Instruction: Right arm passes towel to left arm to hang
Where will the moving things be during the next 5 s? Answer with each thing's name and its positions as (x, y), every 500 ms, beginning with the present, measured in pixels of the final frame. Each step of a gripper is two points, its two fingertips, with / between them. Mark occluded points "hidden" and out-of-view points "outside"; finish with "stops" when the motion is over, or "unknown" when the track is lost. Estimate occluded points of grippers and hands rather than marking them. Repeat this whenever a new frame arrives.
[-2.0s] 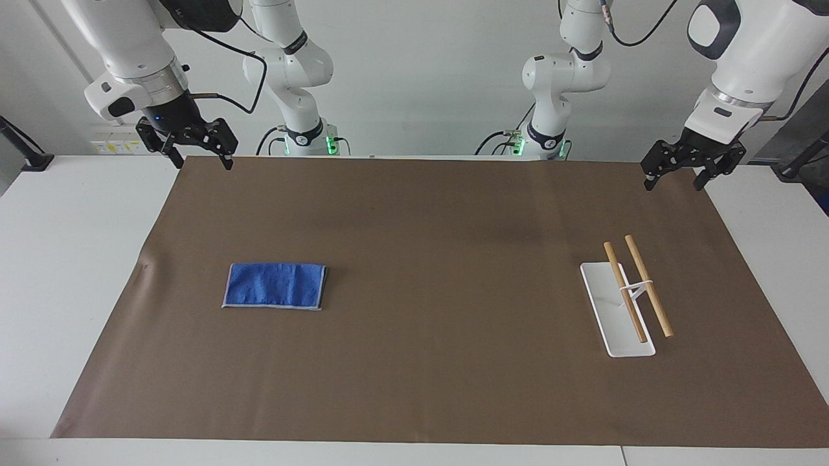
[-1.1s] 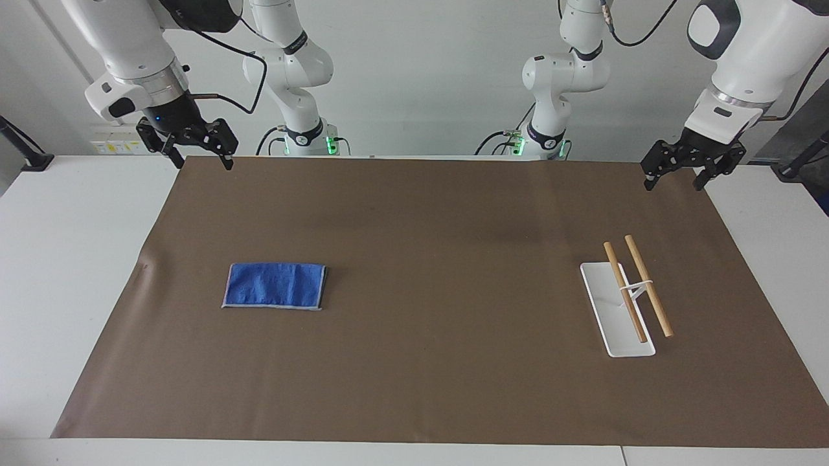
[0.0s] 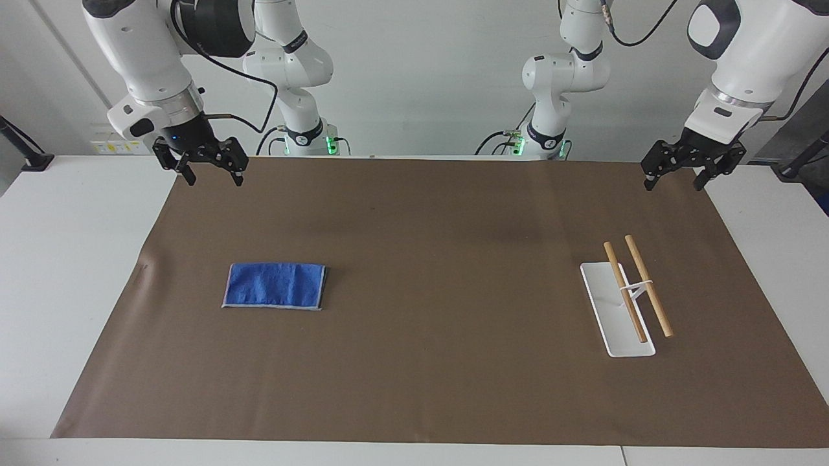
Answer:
blue towel: (275, 286) (275, 286) (275, 286) (275, 286) (276, 288) (280, 291) (301, 276) (364, 261) (421, 238) (462, 215) (483, 200)
robot's left gripper: (650, 187)/(696, 187) (650, 187)/(696, 187) (650, 187)/(696, 187) (650, 187)/(696, 187) (650, 187)/(696, 187) (650, 187)/(696, 187) (660, 187)/(705, 186) (636, 192)/(678, 193) (558, 208)/(588, 208) (517, 225)/(529, 217) (505, 233)/(508, 219)
robot's right gripper: (198, 187)/(241, 188) (222, 239)/(261, 239) (242, 283)/(280, 279) (253, 290)/(289, 286) (263, 291)/(283, 289) (273, 287)/(275, 287) (287, 269)/(289, 268) (376, 245)/(378, 244) (432, 218)/(433, 217) (466, 202)/(467, 201) (479, 194)/(480, 193)

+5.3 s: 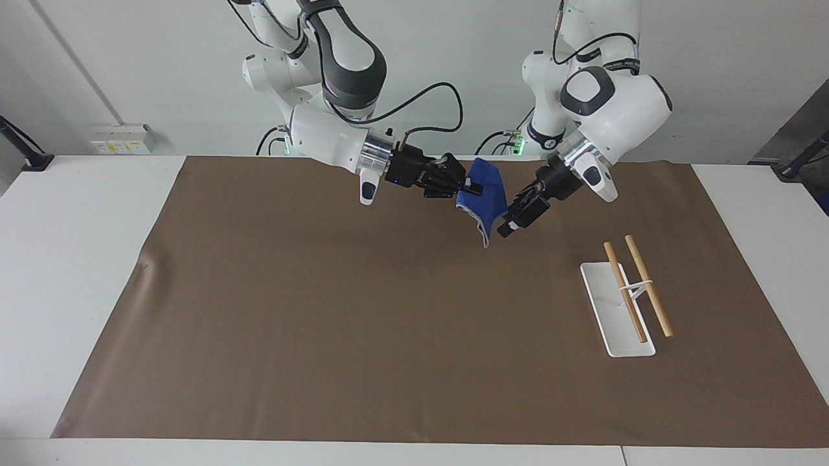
blue towel: (482, 197) (484, 198) (487, 199) (487, 198) (487, 198) (504, 210) (539, 239) (579, 268) (615, 281) (640, 285) (648, 284)
robot's left gripper: (502, 234)/(503, 219) (505, 235)/(505, 219) (500, 229)/(498, 218) (497, 223)/(497, 223) (498, 221)/(498, 221) (515, 225)/(515, 225) (556, 243)/(555, 242) (591, 281)/(590, 280) (635, 290)/(635, 289) (670, 293)/(669, 292) (685, 291)/(684, 290)
robot's right gripper: (482, 192)/(483, 191) (481, 194)/(482, 193) (482, 193)/(483, 192) (482, 193)/(483, 192) (473, 203)/(478, 199) (407, 242)/(438, 222) (338, 264)/(379, 251) (300, 242)/(343, 238) (251, 213)/(295, 214) (194, 180)/(239, 182) (179, 171)/(222, 176)

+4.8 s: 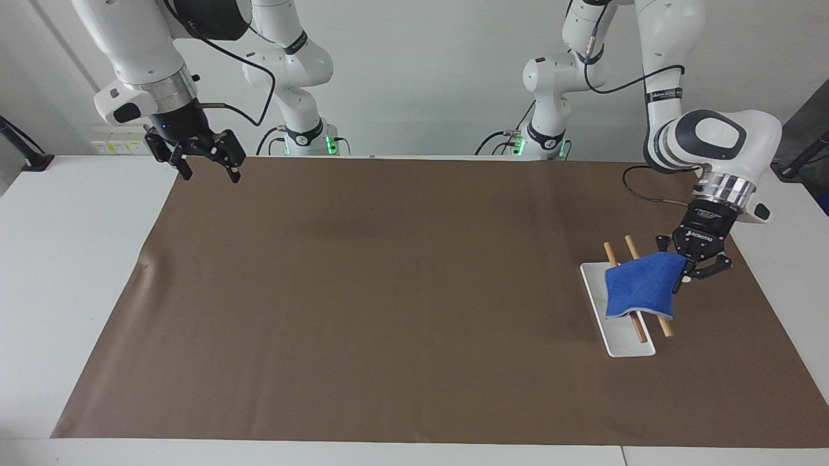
blue towel: (644, 285) (656, 282) (652, 297) (631, 308) stops
robot's left gripper: (679, 291)/(678, 291) (699, 289)/(697, 289) (719, 290)/(702, 285) (746, 287)/(692, 273) (744, 285)/(694, 268) (690, 283)/(668, 261) (593, 262)/(603, 241) (552, 225)/(575, 209) (582, 203)/(622, 202) (596, 178)/(640, 180) (615, 174)/(658, 174)

